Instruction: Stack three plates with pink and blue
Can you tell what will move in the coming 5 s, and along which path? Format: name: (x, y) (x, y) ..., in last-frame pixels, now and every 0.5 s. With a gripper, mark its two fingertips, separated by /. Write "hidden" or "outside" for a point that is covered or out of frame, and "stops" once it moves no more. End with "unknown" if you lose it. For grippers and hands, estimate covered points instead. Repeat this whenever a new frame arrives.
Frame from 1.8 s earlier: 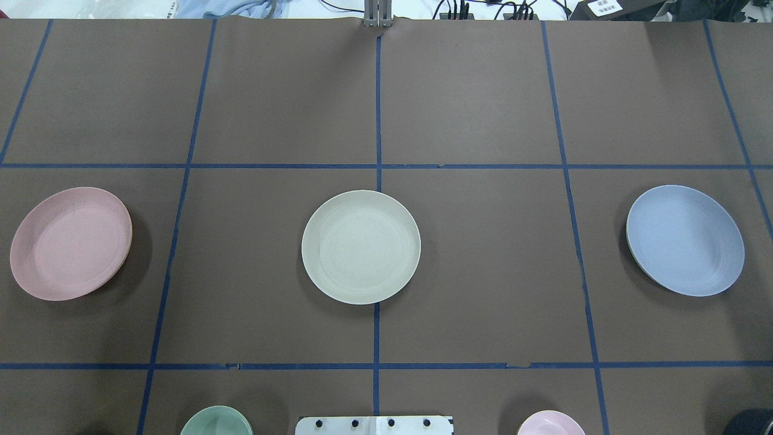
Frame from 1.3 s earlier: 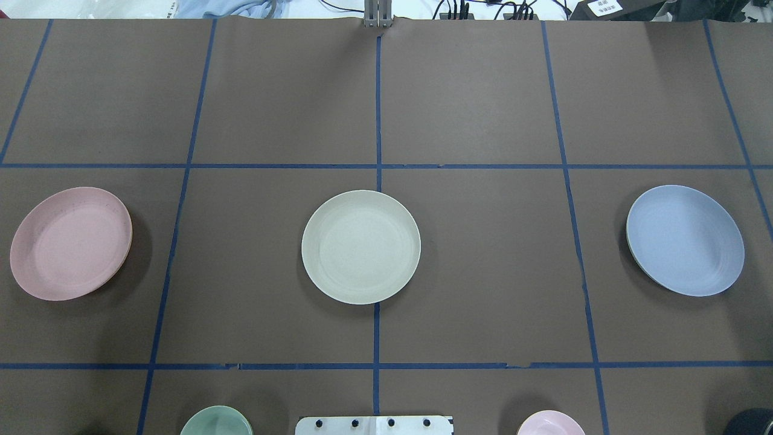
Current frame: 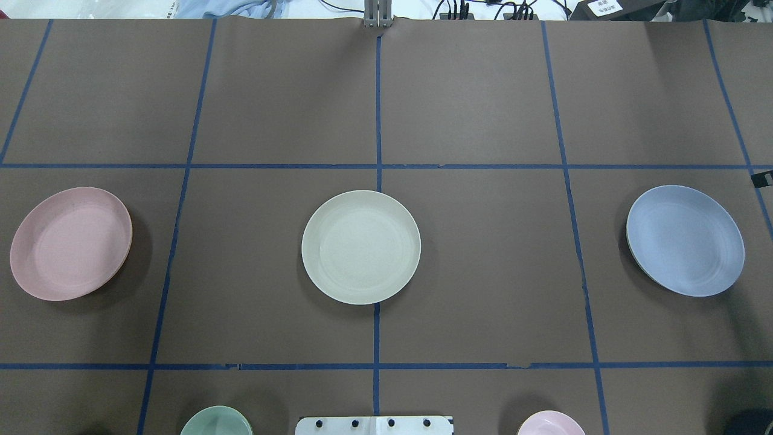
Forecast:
pink plate: (71, 243) (71, 243) (71, 243) (73, 245) (98, 244) (142, 212) (236, 201) (328, 211) (368, 239) stops
robot's left gripper: outside outside/(26, 213) (7, 221)/(42, 232) (35, 229)/(47, 234) (57, 221)/(60, 222) (93, 185)/(94, 185) (165, 153)/(167, 154) (280, 199)/(282, 199) (310, 226)/(312, 226) (309, 229)/(313, 229) (267, 205)/(301, 213)

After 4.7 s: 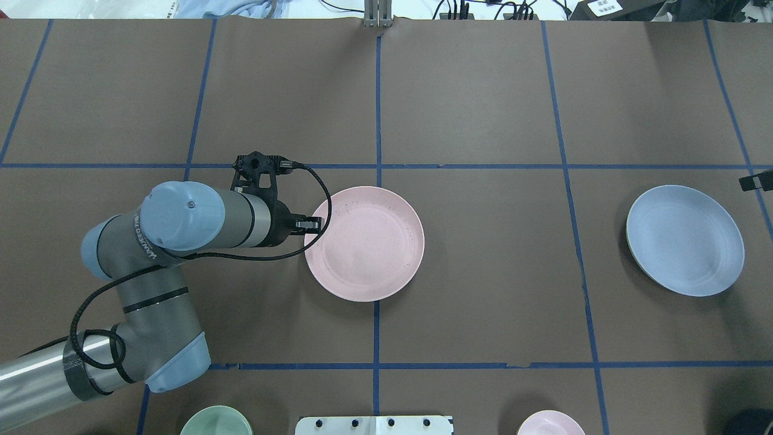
blue plate: (685, 240) (685, 240) (685, 240) (685, 240) (683, 241) (670, 244) (626, 222) (542, 183) (449, 202) (382, 228) (365, 234)
robot's left gripper: (298, 223)/(318, 225) (213, 184)/(252, 201) (119, 159)/(155, 186) (112, 158)/(148, 185) (112, 158)/(148, 184) stops
robot's right gripper: (741, 186)/outside (744, 199)/outside (721, 220)/(763, 214) (714, 238)/(745, 233) (720, 240)/(736, 237) (717, 229)/(719, 229) (689, 201)/(691, 201) (600, 176)/(602, 176) (508, 196)/(510, 196) (442, 225)/(444, 225) (422, 229)/(424, 229)

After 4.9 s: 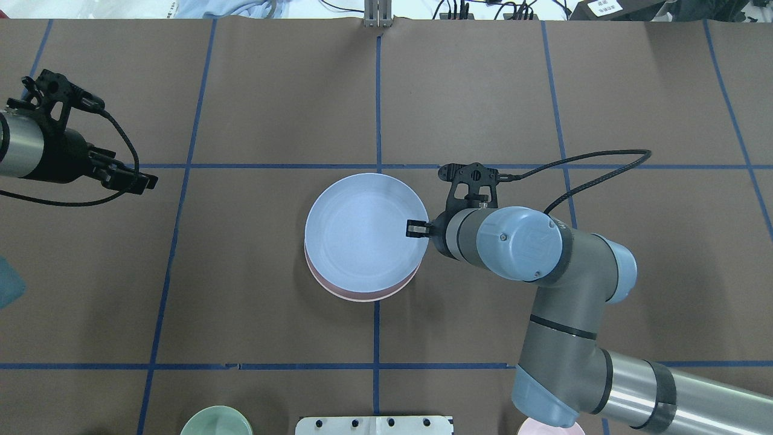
robot's left gripper: (116, 159)/(154, 182) (115, 159)/(154, 182) (114, 161)/(152, 184) (102, 158)/(141, 181) (73, 152)/(111, 178) outside/(28, 171) outside outside outside outside outside
robot's right gripper: (426, 229)/(428, 229) (413, 229)/(428, 230) (430, 209)/(475, 210) (555, 157)/(600, 142) (744, 169)/outside outside outside outside outside stops

